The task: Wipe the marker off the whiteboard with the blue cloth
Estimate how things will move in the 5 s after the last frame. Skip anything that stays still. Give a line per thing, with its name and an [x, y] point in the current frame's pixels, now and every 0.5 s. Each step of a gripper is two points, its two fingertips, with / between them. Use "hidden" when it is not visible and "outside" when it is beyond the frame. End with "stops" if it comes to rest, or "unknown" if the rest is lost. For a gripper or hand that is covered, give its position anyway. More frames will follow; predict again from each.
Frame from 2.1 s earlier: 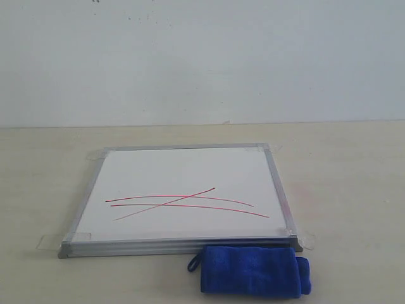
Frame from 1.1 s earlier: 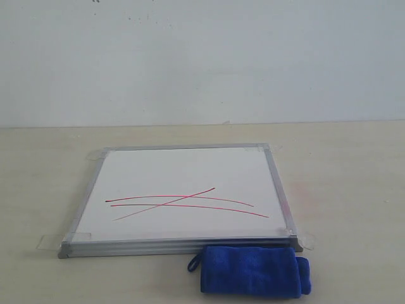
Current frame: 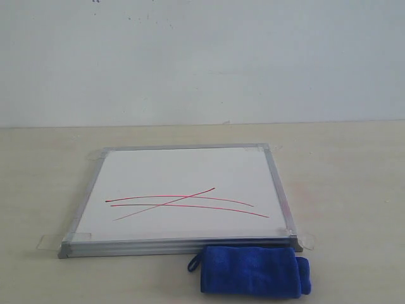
blue cloth: [254, 271] [254, 271] [254, 271] [254, 271] [254, 271] [255, 271] [249, 258] [202, 168] [130, 152] [103, 184] [112, 190]
robot's right gripper: outside outside [314, 200]/[314, 200] [251, 247]/[251, 246] [236, 271]/[235, 230] [235, 287]/[235, 248] [239, 271]/[239, 262] [199, 161]/[203, 154] [99, 143]/[106, 139] [81, 171]/[88, 167] [84, 193]/[91, 190]

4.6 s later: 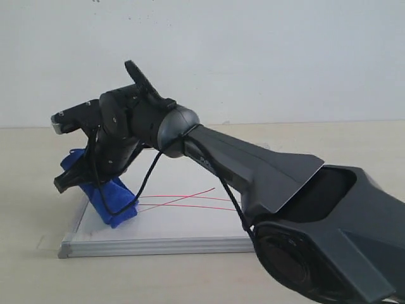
blue cloth: [100, 188] [114, 191] [123, 192] [100, 200] [129, 186] [126, 202] [145, 194] [130, 204] [129, 207] [136, 205] [174, 196]
robot's right gripper: [84, 178]/[91, 174] [87, 196]/[93, 192] [128, 182]/[134, 178] [88, 198]/[94, 193] [105, 187]/[110, 183] [125, 199]/[130, 193] [125, 201]/[129, 195] [98, 217]/[102, 211] [173, 174]/[178, 170] [112, 210]/[117, 206] [164, 190]/[169, 186]

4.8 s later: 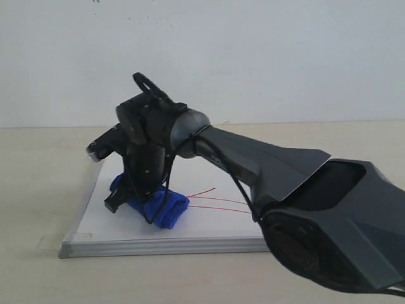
blue cloth: [151, 201] [221, 187] [172, 209] [193, 206] [215, 204] [236, 201] [256, 198] [264, 200] [237, 213] [279, 221] [318, 225]
robot's right gripper: [139, 198]/[144, 194] [209, 178]/[214, 175] [157, 210]/[161, 205] [214, 180]/[219, 176] [160, 211]/[164, 206] [223, 192]/[228, 189] [190, 219]/[194, 214] [260, 184]/[265, 181] [211, 212]/[214, 207] [296, 206]/[301, 202] [277, 207]/[282, 203]

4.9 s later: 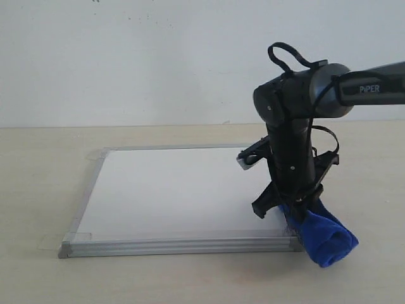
blue cloth: [318, 229] [315, 208] [311, 186] [308, 176] [306, 182] [303, 189] stops
robot's right gripper: [291, 217]/[296, 213] [218, 166]/[224, 163] [246, 164]/[251, 161] [289, 160]/[295, 159] [288, 162]/[295, 161] [286, 173]/[292, 172] [285, 175]/[291, 174] [286, 174]/[293, 173] [284, 174]/[294, 172] [281, 169]/[304, 166] [296, 163]/[296, 163]

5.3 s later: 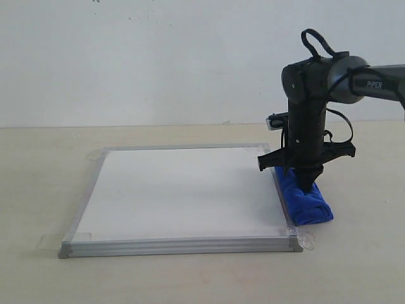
robot's right gripper: [296, 183]/[296, 183] [295, 161]/[295, 161] [287, 177]/[287, 177] [298, 131]/[298, 131] [388, 159]/[388, 159] outside outside outside outside outside outside

